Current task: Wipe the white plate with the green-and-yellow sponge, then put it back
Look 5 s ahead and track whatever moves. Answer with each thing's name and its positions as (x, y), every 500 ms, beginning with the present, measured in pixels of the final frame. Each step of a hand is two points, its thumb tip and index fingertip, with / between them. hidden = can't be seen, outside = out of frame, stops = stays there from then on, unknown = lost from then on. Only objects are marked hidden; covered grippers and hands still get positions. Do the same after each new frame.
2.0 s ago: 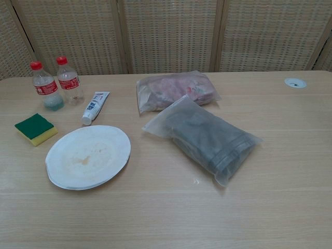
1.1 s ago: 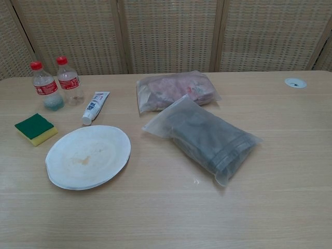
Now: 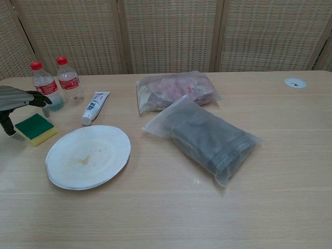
green-and-yellow sponge: (36, 129) (35, 130) (32, 129) (57, 109) (73, 129) (80, 148) (81, 154) (85, 142) (92, 145) (91, 153) (90, 143)
five-fingered robot hand: (22, 139)/(48, 116) (29, 140)/(46, 122) (32, 137)/(45, 120) (53, 115)/(64, 95) (67, 135)/(78, 110) (77, 154)/(85, 130) (80, 158)/(88, 138) (84, 147)/(91, 125) (92, 149)/(98, 129) (91, 157)/(97, 138) (89, 148)/(95, 128)

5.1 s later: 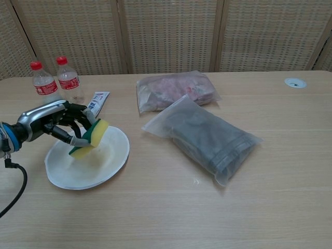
green-and-yellow sponge: (89, 139) (81, 134) (84, 153) (85, 155) (71, 123) (79, 143) (84, 144) (88, 145) (84, 146) (62, 119) (43, 126)
five-fingered robot hand: (89, 144)/(95, 123) (79, 141)/(91, 120) (78, 164)/(95, 145) (79, 168)/(96, 149) (66, 137)/(83, 119) (71, 154)/(91, 140) (77, 155)/(96, 142) (82, 155)/(100, 142) (78, 158)/(96, 145) (58, 131)/(73, 115) (35, 137)/(58, 102)

